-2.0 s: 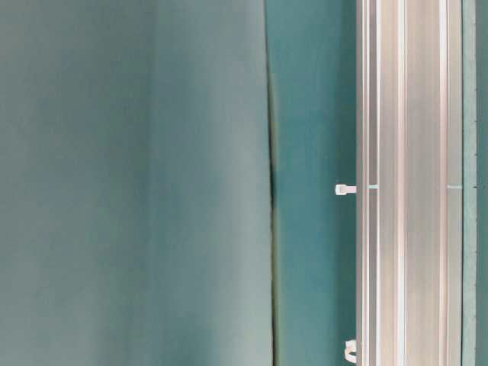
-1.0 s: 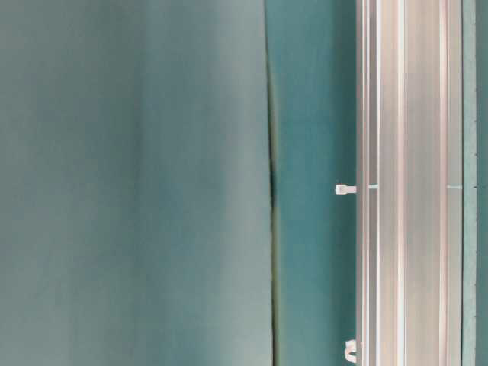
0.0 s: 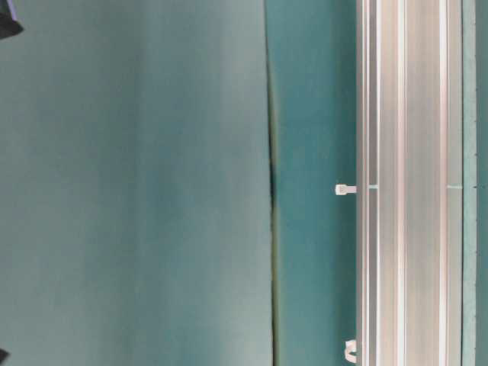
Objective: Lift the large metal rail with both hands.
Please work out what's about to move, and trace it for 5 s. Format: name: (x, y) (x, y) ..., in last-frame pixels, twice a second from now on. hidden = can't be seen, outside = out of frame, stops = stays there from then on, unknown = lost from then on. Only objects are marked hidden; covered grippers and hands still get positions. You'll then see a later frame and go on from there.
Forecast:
large metal rail: (409, 185) (409, 185) (409, 185) (409, 185) (409, 185) (409, 185) (409, 185) (409, 185) (337, 181) (294, 178) hidden

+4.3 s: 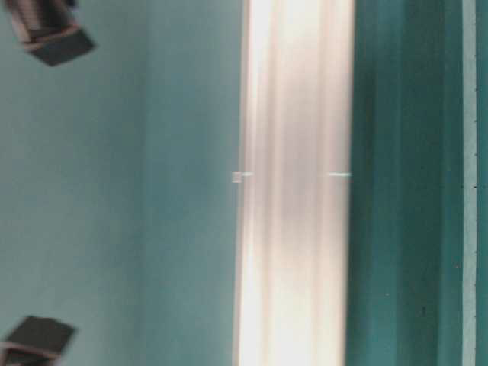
large metal rail: (294, 178) hidden hidden hidden hidden hidden hidden hidden (147, 167) (234, 176) (292, 181)

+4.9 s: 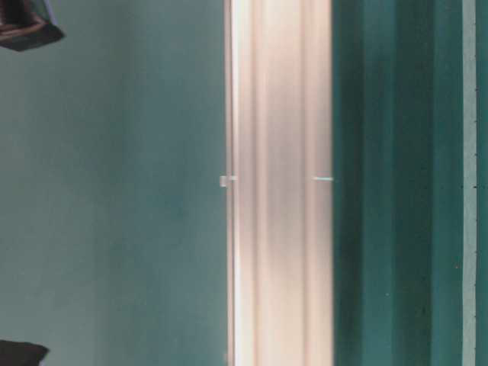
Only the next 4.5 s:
large metal rail: (280, 181) (329, 183) (377, 185) (407, 186) stops

